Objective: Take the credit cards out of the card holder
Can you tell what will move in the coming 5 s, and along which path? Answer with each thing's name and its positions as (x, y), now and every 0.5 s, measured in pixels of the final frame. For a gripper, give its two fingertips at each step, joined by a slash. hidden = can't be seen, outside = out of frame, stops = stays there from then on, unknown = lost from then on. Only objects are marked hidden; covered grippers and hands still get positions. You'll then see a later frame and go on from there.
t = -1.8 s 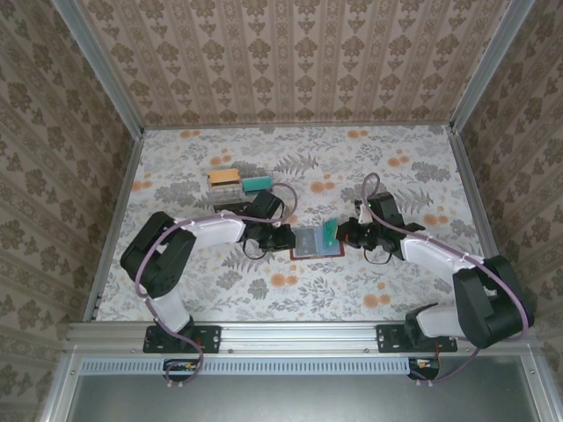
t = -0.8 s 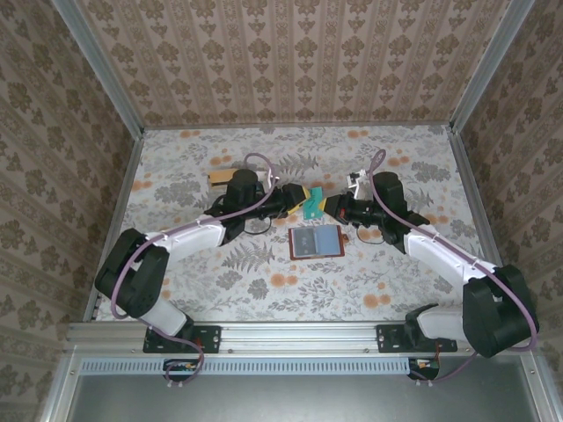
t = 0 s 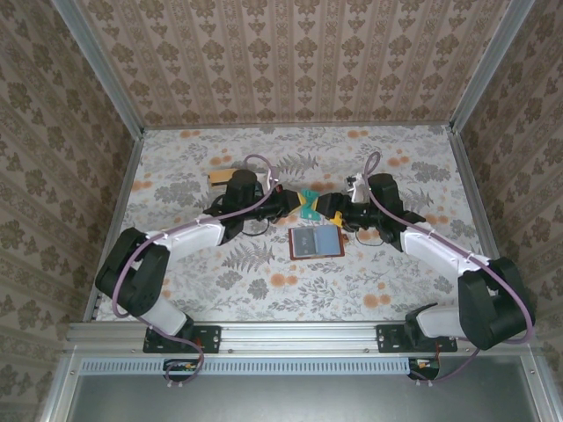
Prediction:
teal credit card: (310, 205) (278, 191) (260, 186) hidden hidden hidden (257, 182) stops
robot's left gripper: (304, 202)/(304, 201) (269, 186)/(269, 186) (253, 186)/(253, 186) (259, 191)/(259, 191) (260, 183)/(260, 183) (259, 181)/(260, 186) (257, 168)/(259, 175) (241, 148)/(251, 166) (197, 151)/(231, 158) (240, 215)/(260, 212) (270, 236)/(290, 232)
robot's right gripper: (313, 206)/(325, 216) (317, 205)/(336, 214) (319, 205)/(340, 214) (321, 206)/(341, 214) (321, 205)/(341, 214) (321, 205)/(342, 214) (321, 205)/(342, 214) (321, 206)/(342, 214) (322, 217)/(345, 224) (327, 240)/(337, 242) (335, 249)/(339, 249)

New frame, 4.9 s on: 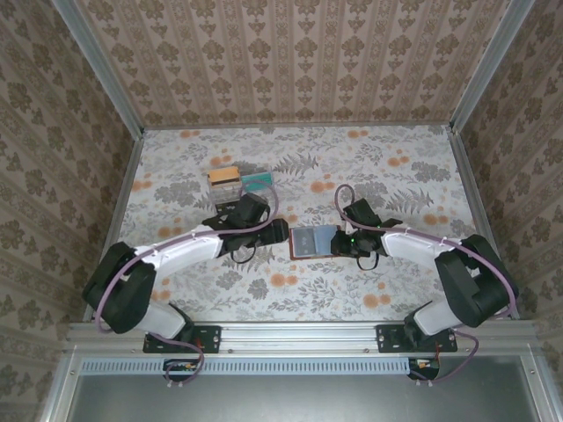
robot's left gripper: (263, 235)/(284, 231) (281, 235)/(297, 232) (289, 239)/(301, 236) (291, 242)/(302, 240) (290, 239)/(301, 237) (293, 242)/(303, 239) (297, 240)/(314, 237) (299, 239)/(321, 234) (298, 236)/(308, 234) (294, 240)/(294, 240) (295, 244)/(296, 244)
robot's right gripper: (333, 249)/(339, 250) (335, 244)/(340, 244) (331, 248)/(336, 248) (331, 249)/(336, 249) (331, 249)/(336, 249) (331, 249)/(336, 249) (330, 249)/(335, 249) (331, 248)/(339, 249) (327, 233)/(337, 235) (314, 241)/(319, 242) (313, 243)/(318, 244)

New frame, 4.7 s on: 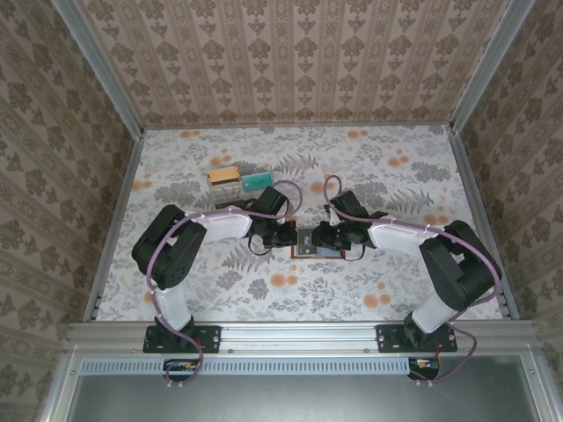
black credit card: (307, 241) (309, 241) (310, 241) (315, 241) (318, 242) (330, 238) (328, 222) (320, 214) (313, 206) (310, 207) (288, 208)
robot's left gripper: (295, 243)/(295, 243) (296, 244)/(296, 244) (296, 243)/(297, 243) (297, 243)/(297, 243) (296, 243)/(296, 243) (295, 244)/(295, 243) (275, 217)/(299, 211) (288, 208)/(300, 200) (303, 206)/(308, 200) (307, 200)/(307, 200) (290, 206)/(290, 206)
robot's right gripper: (313, 241)/(318, 243) (314, 242)/(319, 243) (315, 243)/(320, 244) (319, 243)/(319, 244) (327, 244)/(328, 244) (336, 239)/(337, 240) (336, 225)/(336, 225) (324, 211)/(324, 211) (321, 205)/(321, 205) (321, 208)/(323, 209) (318, 207)/(336, 215)

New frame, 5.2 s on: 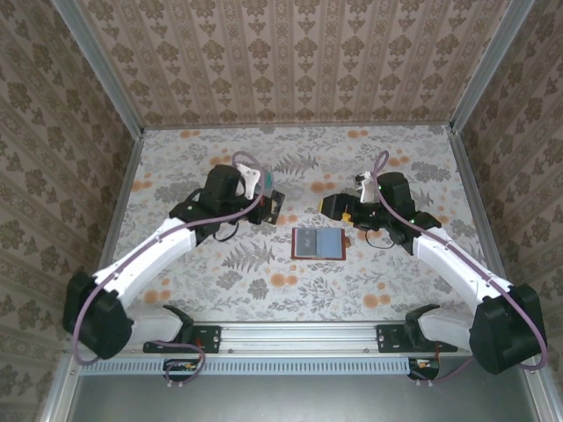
black credit card: (274, 207) (236, 231) (223, 229) (224, 226) (224, 222) (226, 219) (228, 213) (230, 207) stops
robot's left gripper: (272, 204)/(272, 204) (245, 213)/(245, 213) (232, 210)/(232, 210) (231, 212)/(232, 212) (233, 206)/(233, 207) (233, 208)/(233, 208) (231, 201)/(232, 205) (228, 195)/(231, 203) (206, 168)/(232, 189) (199, 185)/(226, 186) (241, 216)/(256, 214)
robot's right gripper: (320, 207)/(338, 214) (322, 206)/(342, 213) (322, 206)/(342, 213) (321, 208)/(342, 215) (321, 209)/(341, 216) (321, 209)/(341, 216) (321, 209)/(341, 216) (321, 209)/(341, 216) (322, 213)/(345, 219) (321, 227)/(346, 230) (329, 242)/(340, 243)

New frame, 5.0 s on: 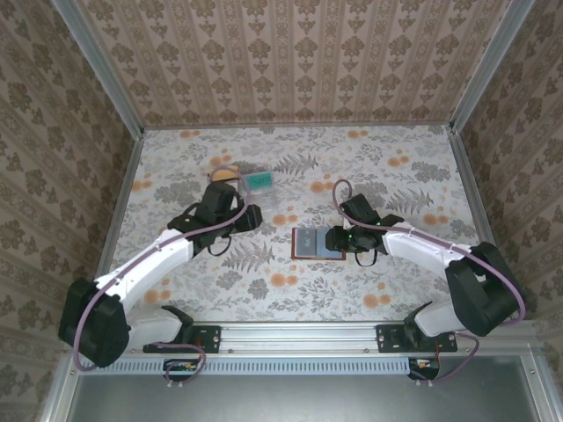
robot's left gripper: (242, 217)/(257, 214) (276, 233)/(285, 231) (291, 236)/(297, 234) (294, 235)/(301, 233) (295, 239)/(302, 237) (294, 245)/(301, 243) (296, 246)/(305, 243) (294, 244)/(304, 241) (296, 243)/(305, 241) (296, 245)/(310, 242) (302, 244)/(319, 240)
robot's right gripper: (329, 243)/(340, 243) (332, 249)/(339, 250) (330, 251)/(340, 251) (339, 248)/(353, 249) (338, 250)/(346, 251) stops

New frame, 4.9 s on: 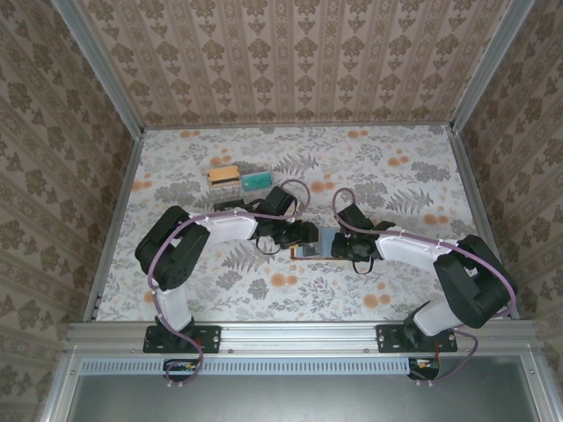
black credit card: (311, 243) (311, 242) (311, 242) (309, 241) (309, 241) (310, 242) (315, 241) (322, 239) (330, 237) (328, 228) (322, 215)
robot's left gripper: (302, 244)/(317, 241) (302, 243)/(322, 239) (303, 242)/(322, 238) (296, 237)/(298, 236) (297, 244)/(297, 244) (298, 246)/(298, 245) (297, 246)/(298, 246) (297, 246)/(297, 246) (296, 246)/(296, 246) (301, 221)/(310, 215) (311, 208)/(316, 202)
robot's right gripper: (336, 251)/(343, 252) (333, 250)/(347, 253) (340, 240)/(352, 242) (323, 237)/(329, 238) (317, 239)/(322, 241) (315, 242)/(319, 243) (322, 241)/(322, 241) (328, 243)/(328, 243) (337, 235)/(338, 235) (337, 225)/(337, 226) (330, 213)/(331, 213)

